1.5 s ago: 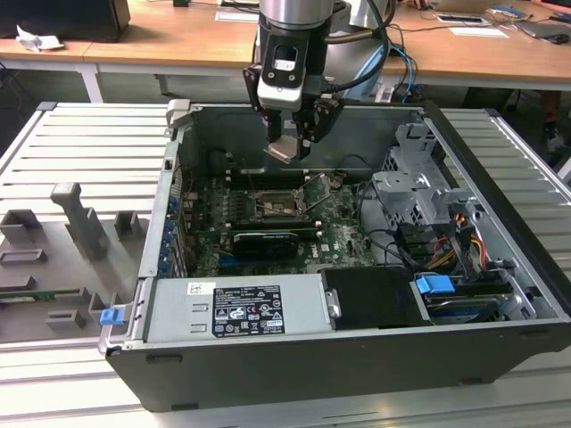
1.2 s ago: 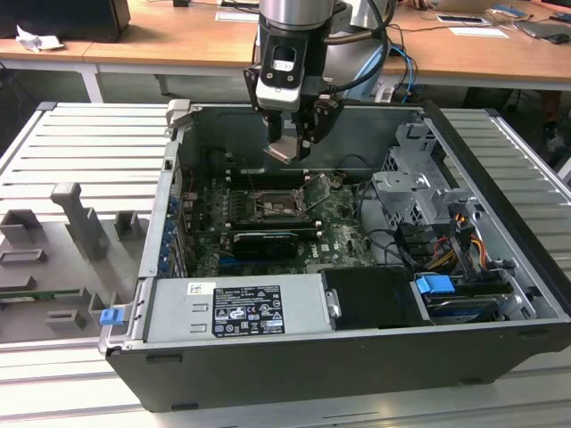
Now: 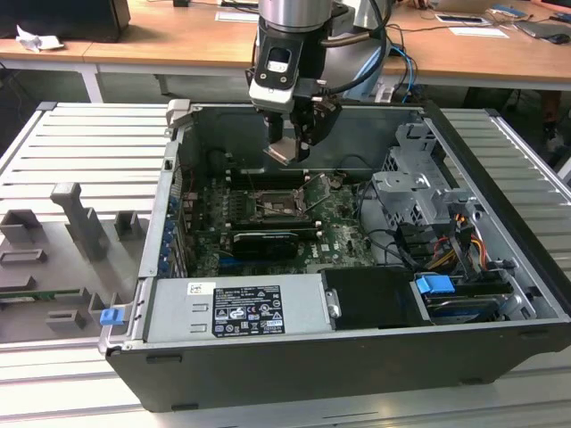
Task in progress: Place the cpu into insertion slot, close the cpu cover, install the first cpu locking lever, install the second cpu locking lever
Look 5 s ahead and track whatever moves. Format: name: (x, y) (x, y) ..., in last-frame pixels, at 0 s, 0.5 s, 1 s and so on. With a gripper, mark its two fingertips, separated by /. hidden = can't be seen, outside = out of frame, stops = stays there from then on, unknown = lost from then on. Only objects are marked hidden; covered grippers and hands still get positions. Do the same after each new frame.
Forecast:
silver square CPU chip: (285, 151) (284, 151) (283, 151) (283, 152) (282, 152) (282, 154) (282, 156) (282, 159) (281, 163) (281, 166) (280, 170)
black two-finger gripper: (273, 143)/(300, 160) (273, 143)/(299, 160) (273, 143)/(298, 161) (273, 143)/(297, 162) (273, 144)/(296, 163) (274, 145)/(296, 165) (274, 147)/(295, 168) (275, 149)/(294, 170) (275, 152)/(292, 174) (275, 156)/(291, 178) (276, 160)/(290, 182)

